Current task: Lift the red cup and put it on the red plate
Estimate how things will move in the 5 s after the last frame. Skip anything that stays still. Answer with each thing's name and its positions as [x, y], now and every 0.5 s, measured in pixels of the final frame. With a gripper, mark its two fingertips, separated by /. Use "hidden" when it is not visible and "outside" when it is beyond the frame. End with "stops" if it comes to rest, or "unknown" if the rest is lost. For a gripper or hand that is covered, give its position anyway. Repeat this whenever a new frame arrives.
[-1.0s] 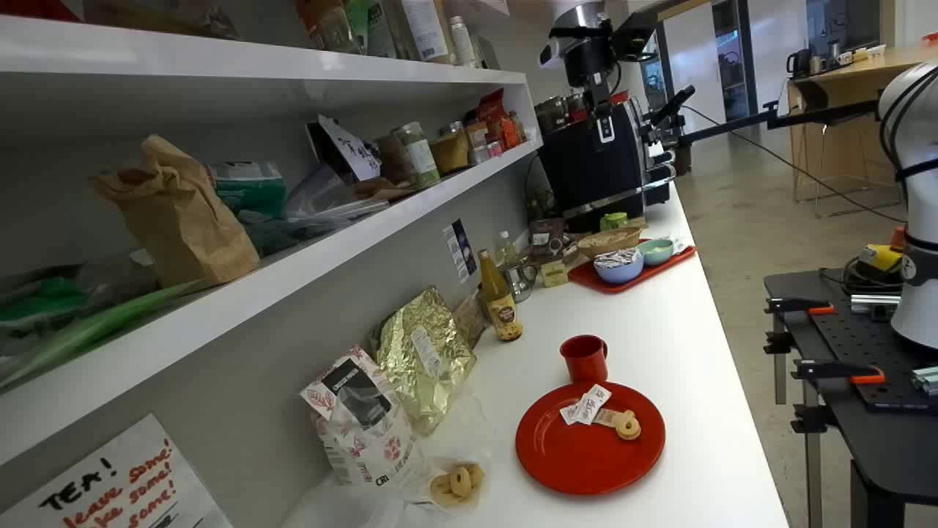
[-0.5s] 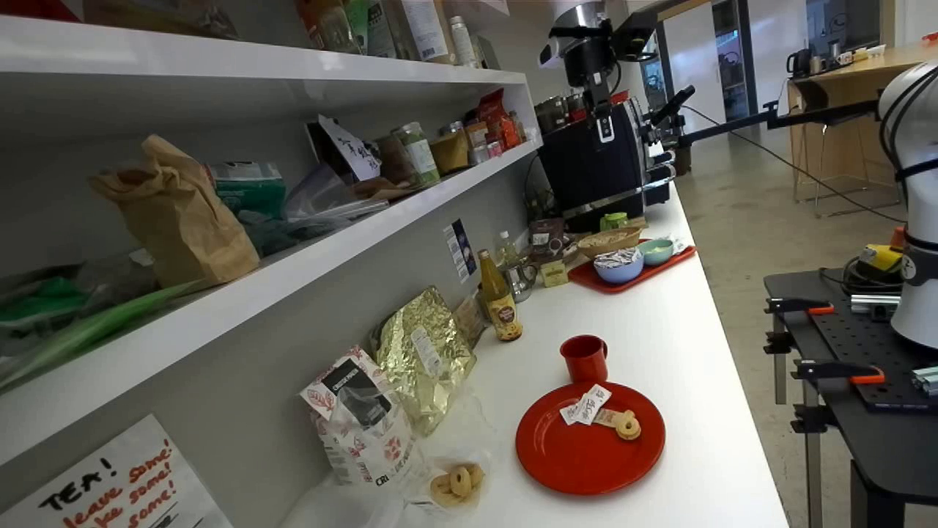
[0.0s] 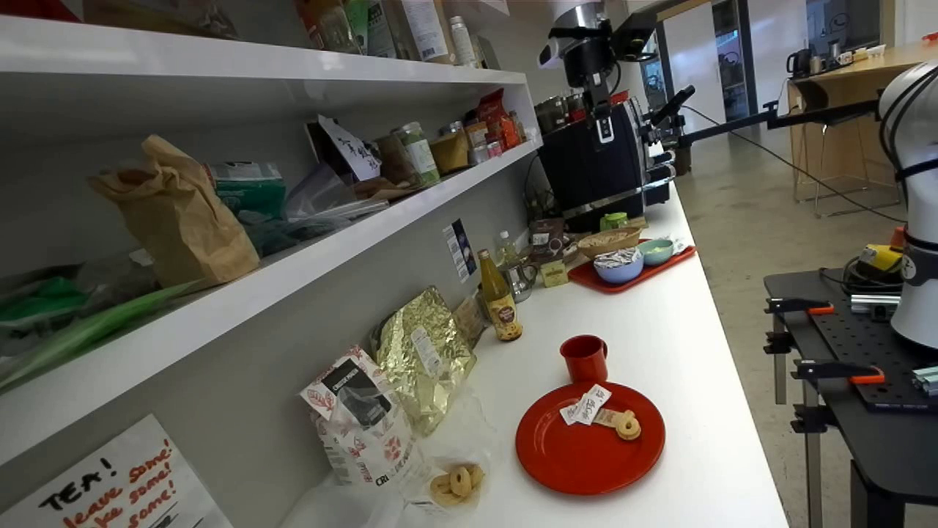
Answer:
gripper: [602, 150]/[607, 145] [591, 186]/[591, 183] [606, 233]/[604, 235] [602, 271]/[592, 275] [598, 302]/[582, 313] [587, 304]/[569, 318] [590, 311]/[573, 329] [594, 322]/[579, 342] [602, 327]/[587, 348] [601, 335]/[593, 346] [597, 338]/[595, 341]

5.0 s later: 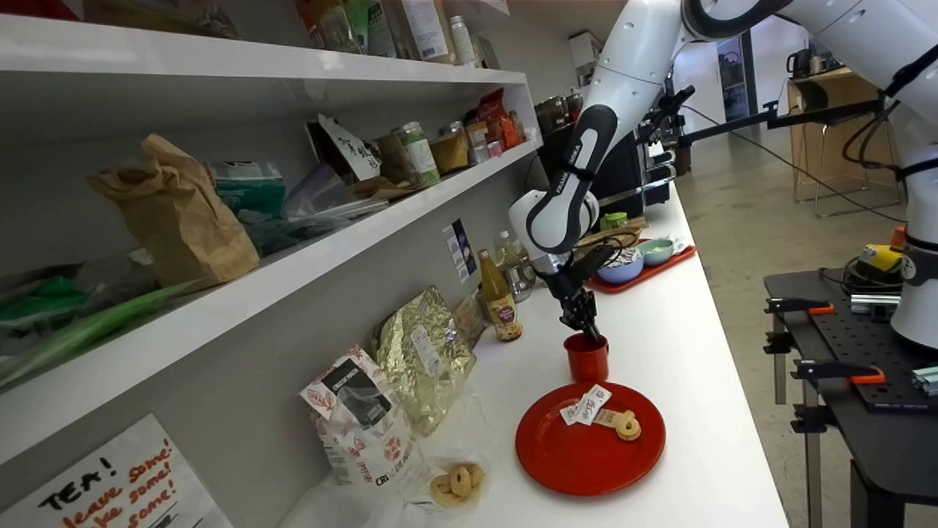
red cup: [586, 358] [585, 355] [562, 335] [546, 341] [561, 381] [575, 414] [584, 422] [592, 429] [592, 425] [591, 420] [591, 417]
gripper: [597, 338]/[595, 341] [595, 337]/[594, 339] [571, 314]/[570, 316] [555, 320]/[554, 322] [561, 353]/[560, 355] [579, 384]/[578, 388] [585, 391]/[585, 394] [592, 397]/[592, 401] [593, 396]/[593, 399] [592, 388]/[591, 392] [592, 379]/[590, 391]

